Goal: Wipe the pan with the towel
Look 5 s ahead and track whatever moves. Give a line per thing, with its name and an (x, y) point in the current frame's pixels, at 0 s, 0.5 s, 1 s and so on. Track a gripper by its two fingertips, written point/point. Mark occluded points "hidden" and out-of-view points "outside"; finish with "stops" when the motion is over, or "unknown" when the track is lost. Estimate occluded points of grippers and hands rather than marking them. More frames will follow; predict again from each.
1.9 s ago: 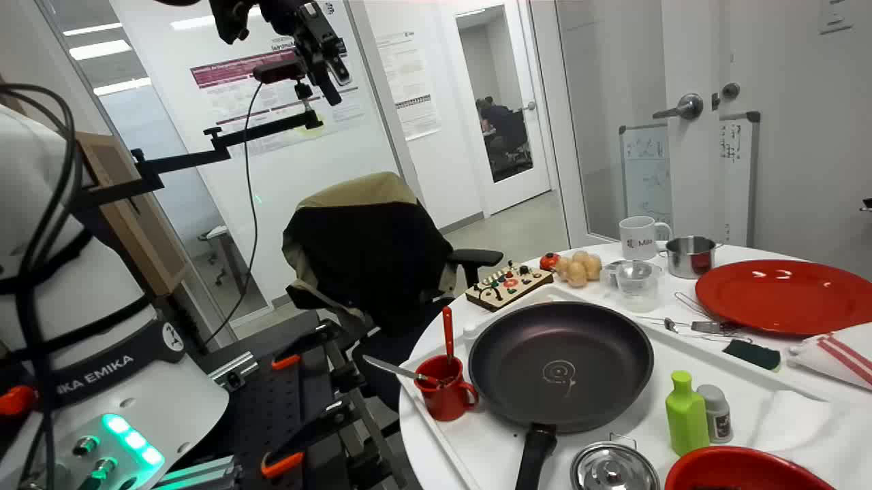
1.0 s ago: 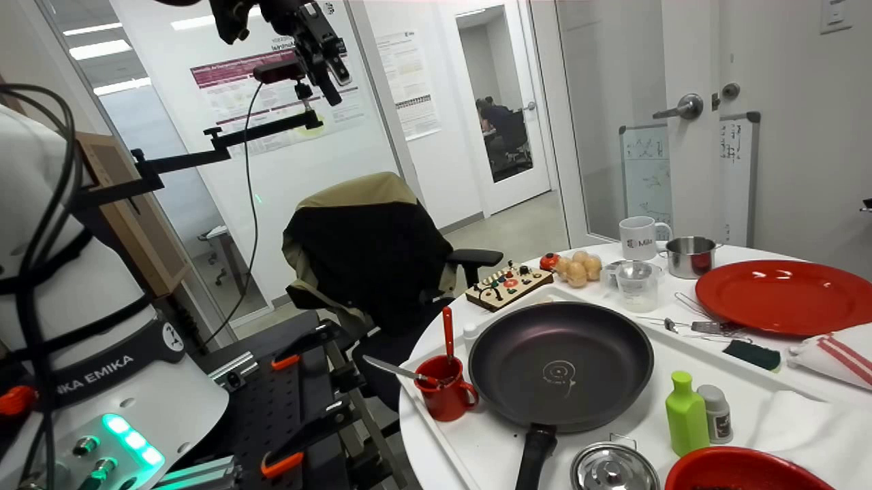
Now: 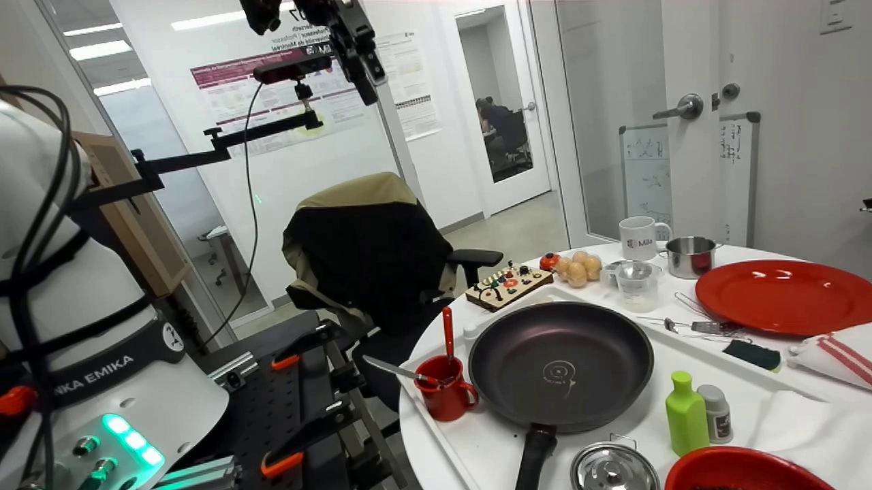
gripper: (385, 81)/(376, 101) (453, 86)/(435, 101) (563, 60)/(520, 72) (706, 101)/(627, 99) (790, 224)/(695, 198) (870, 309)/(754, 265) outside/(796, 257) outside/(794, 256) outside/(798, 265) outside/(803, 307) outside/(786, 337)

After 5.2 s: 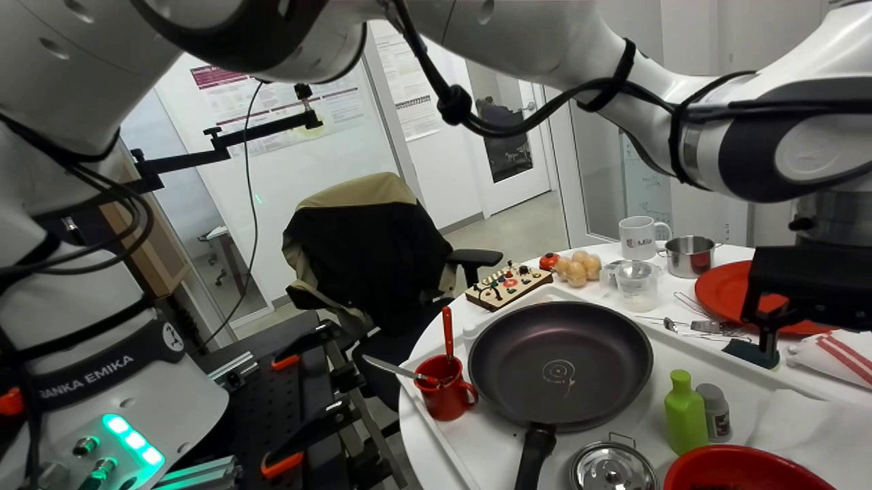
white towel: (815, 436) (815, 436) (815, 436) (815, 436) (815, 436) (815, 436) (815, 436) (818, 437) (825, 442) (849, 416) (847, 362)
gripper: outside/(778, 359) outside/(788, 401) outside/(793, 395) outside/(777, 401) outside/(813, 429) outside/(803, 439) outside/(796, 436) (864, 481)/(816, 455) (852, 474)/(834, 464) outside outside

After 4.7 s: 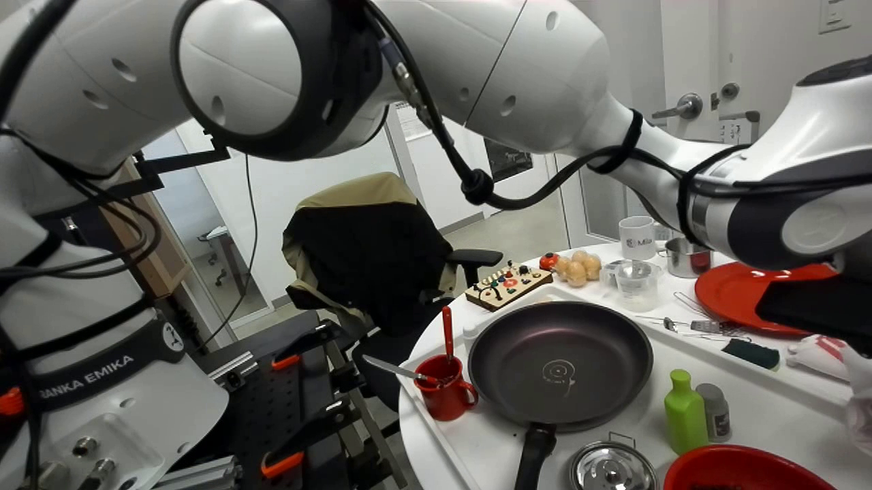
white towel: (860, 403) (841, 342) (822, 282) (767, 255) (686, 251) (602, 259) (541, 272) (531, 284) (550, 316) (562, 350) (563, 354)
gripper: outside outside (871, 262)/(851, 262) (776, 234)/(761, 236) (690, 232)/(678, 233) (607, 252)/(598, 252) (538, 267)/(531, 266) (530, 278)/(523, 276) (552, 309)/(544, 307) (561, 345)/(554, 342) (565, 348)/(557, 345)

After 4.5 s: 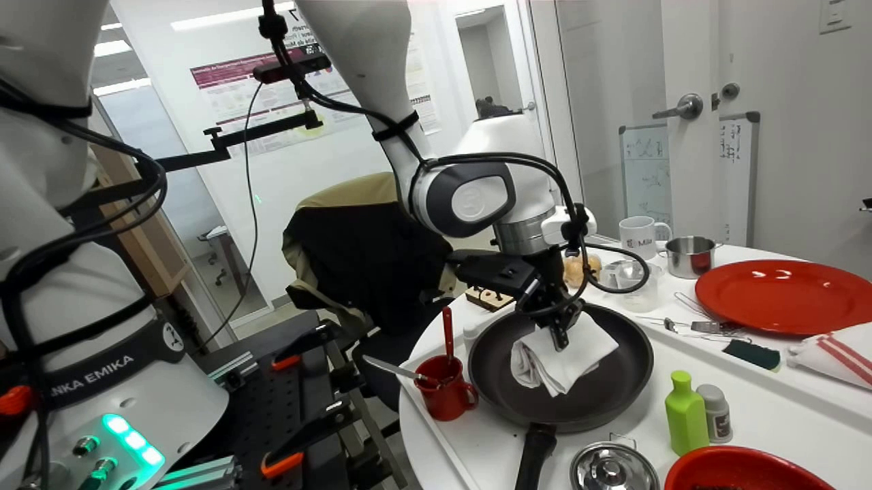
white towel: (563, 353) (563, 354) (564, 356) (561, 360) (567, 381) (577, 391) (571, 376) (551, 355) (556, 358) (587, 379) (584, 374)
gripper: (562, 346)/(554, 343) (565, 348)/(557, 345) (565, 348)/(557, 345) (559, 354)/(552, 351) (565, 375)/(558, 371) (579, 400)/(571, 396) (582, 385)/(574, 381) (543, 349)/(536, 347) (550, 352)/(544, 351) (608, 397)/(600, 394) (590, 377)/(582, 374)

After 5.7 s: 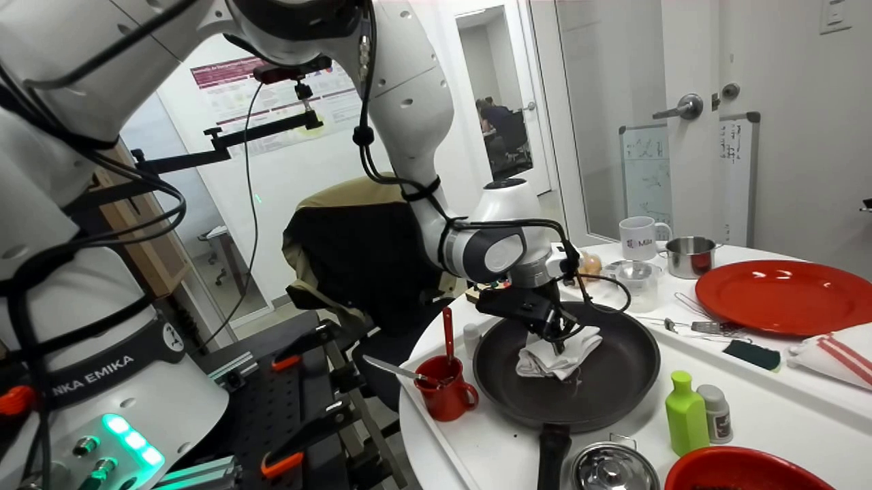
white towel: (559, 351) (595, 367) (602, 381) (580, 387) (543, 379) (528, 364) (560, 365) (592, 365) (625, 342) (659, 320) (696, 322)
gripper: (558, 350)/(551, 348) (602, 365)/(594, 363) (612, 381)/(603, 379) (582, 390)/(574, 387) (542, 378)/(535, 376) (524, 360)/(517, 358) (559, 356)/(551, 355) (589, 357)/(580, 355) (618, 323)/(609, 322) (658, 314)/(649, 310) (694, 319)/(686, 312)

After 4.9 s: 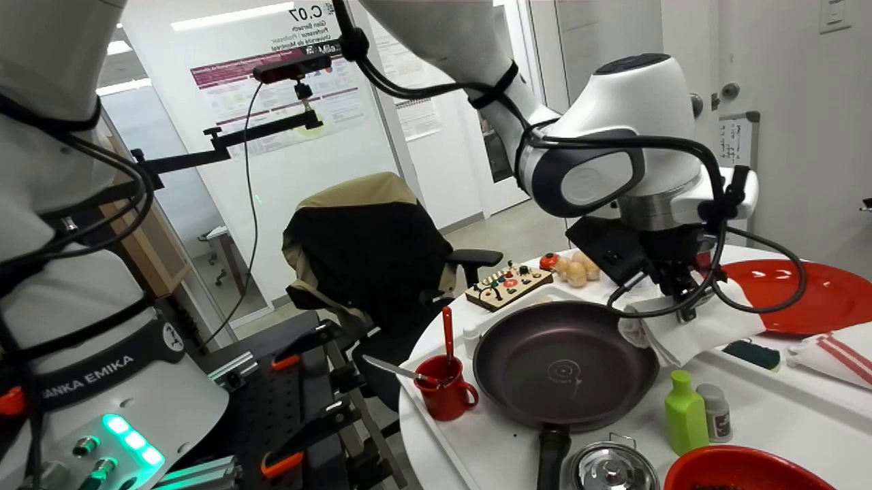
white towel: (689, 320) (742, 332) (769, 350) (791, 368) (812, 387) (798, 410) (792, 430) (789, 438) stops
gripper: (687, 319)/(680, 313) (736, 327)/(731, 318) (761, 361)/(759, 351) (826, 371)/(826, 359) (852, 389)/(856, 378) (810, 422)/(816, 414) (812, 451)/(819, 443) (804, 473)/(810, 465) (802, 466)/(807, 458) (796, 460)/(801, 452) (791, 465)/(802, 447)

